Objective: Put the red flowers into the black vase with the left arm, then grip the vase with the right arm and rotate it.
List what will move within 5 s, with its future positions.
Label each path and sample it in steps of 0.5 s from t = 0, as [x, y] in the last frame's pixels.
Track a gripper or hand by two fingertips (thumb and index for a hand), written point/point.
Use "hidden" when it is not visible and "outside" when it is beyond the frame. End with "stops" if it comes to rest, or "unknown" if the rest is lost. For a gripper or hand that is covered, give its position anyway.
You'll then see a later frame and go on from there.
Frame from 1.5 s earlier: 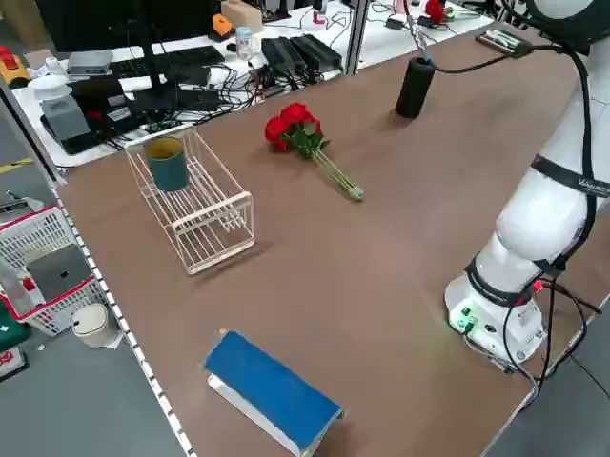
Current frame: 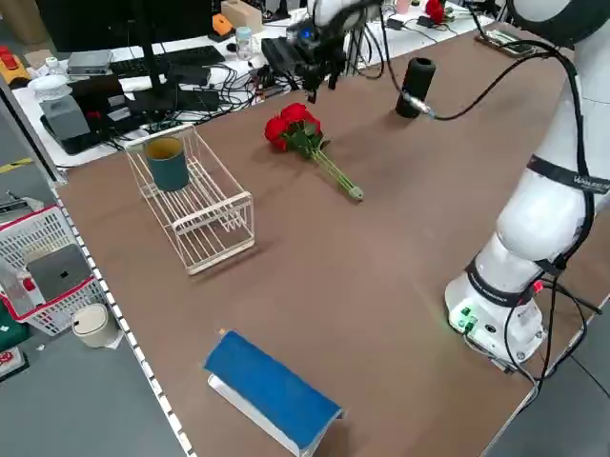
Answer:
red rose bouquet: [306, 142] [306, 142] [306, 142] [303, 141] [300, 139] [298, 116] [298, 62] [307, 17] [353, 10] [398, 2] [407, 2]
left gripper: [312, 102]/[333, 89] [311, 131]/[330, 118] [311, 161]/[328, 147] [312, 165]/[325, 154] [314, 162]/[321, 155] [316, 139]/[321, 133] [319, 83]/[325, 78] [322, 39]/[328, 34] outside outside outside

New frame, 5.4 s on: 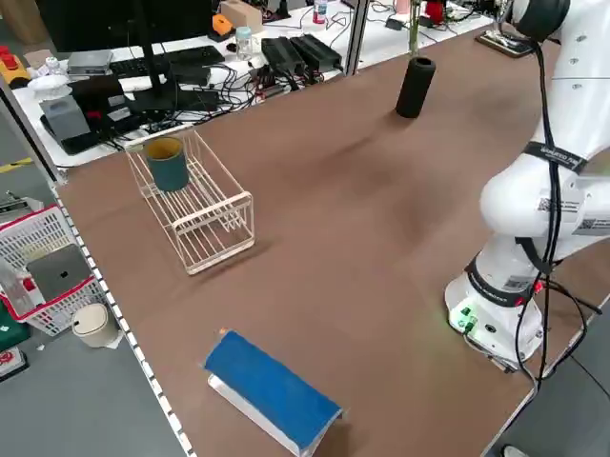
red rose bouquet: [415, 2] [421, 2] [427, 2] [430, 2] [431, 4] [431, 7] [430, 11] [429, 17] [429, 23] [428, 29] [430, 31]
left gripper: outside outside outside [430, 6]/[428, 1] [429, 14]/[427, 9] [428, 26]/[425, 20] [427, 37]/[424, 32] [425, 45]/[423, 39] [424, 51]/[422, 45] [423, 56]/[421, 50] [425, 58]/[423, 52]

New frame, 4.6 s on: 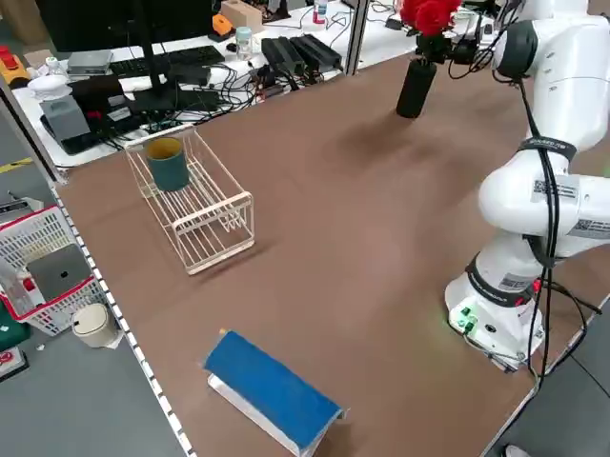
left gripper: [423, 57]/[420, 51] [426, 58]/[424, 52] [429, 59]/[427, 53] [432, 60]/[430, 54] [434, 66]/[428, 49] [440, 65]/[434, 47] [446, 65]/[440, 46] [453, 61]/[446, 41] [462, 42]/[455, 25] [472, 24]/[463, 9] outside

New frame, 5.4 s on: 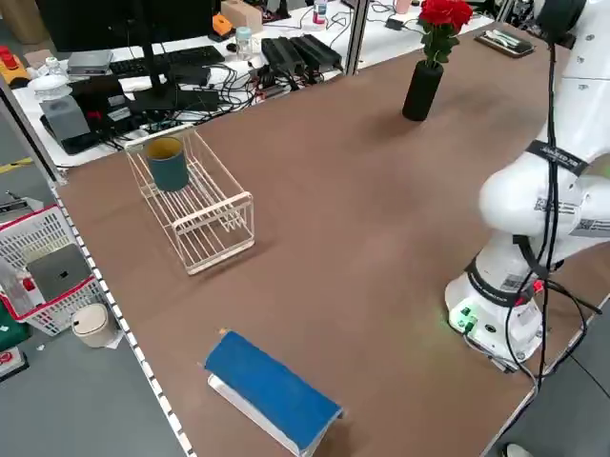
right gripper: outside outside outside [461, 49]/[480, 59] [450, 54]/[470, 63] [439, 58]/[460, 68] [432, 62]/[453, 71] [429, 64]/[450, 75] [425, 67]/[446, 78] stops

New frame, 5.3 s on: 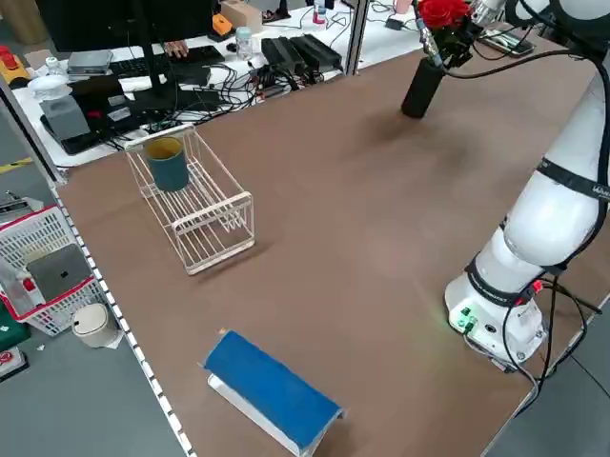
red rose bouquet: [439, 31] [443, 34] [450, 38] [464, 43] [473, 47] [475, 49] [476, 50] [474, 47] [472, 46] stops
black cylindrical vase: [423, 88] [428, 89] [435, 88] [445, 85] [451, 84] stops
right gripper: [424, 66]/[441, 75] [429, 64]/[447, 74] [435, 62]/[454, 73] [444, 60]/[464, 71] [450, 59]/[469, 70] [450, 60]/[470, 71] [449, 60]/[470, 71] [448, 58]/[472, 69] [448, 56]/[473, 67] [451, 53]/[475, 63] [457, 41]/[480, 51]
human hand: [169, 53]/[177, 57] [171, 50]/[180, 53] [175, 47]/[185, 50] [181, 45]/[193, 47] [184, 43]/[197, 46] [183, 44]/[197, 47] [186, 45]/[199, 48] [192, 45]/[206, 49] [197, 46]/[212, 49] outside outside

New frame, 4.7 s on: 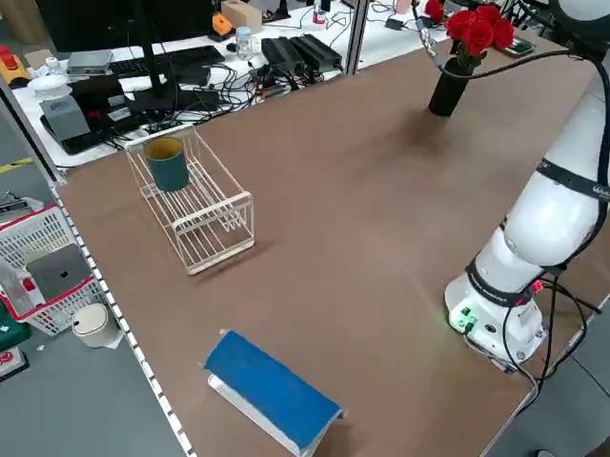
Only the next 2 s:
right gripper: [452, 51]/[476, 62] [461, 34]/[484, 44] outside outside outside

